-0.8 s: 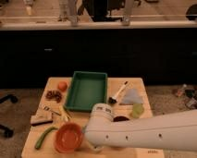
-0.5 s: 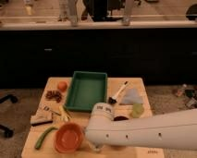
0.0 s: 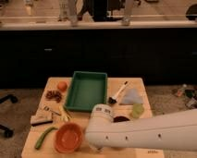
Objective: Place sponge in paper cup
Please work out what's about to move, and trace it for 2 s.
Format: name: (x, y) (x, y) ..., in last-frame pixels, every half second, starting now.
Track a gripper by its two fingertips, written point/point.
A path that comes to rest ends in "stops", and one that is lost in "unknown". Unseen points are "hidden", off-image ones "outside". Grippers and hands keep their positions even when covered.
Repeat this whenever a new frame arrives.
robot's right gripper: (98, 143)/(101, 138) (98, 146)/(101, 142) (97, 148)/(100, 143) (96, 147)/(99, 142) (91, 154)/(104, 136)

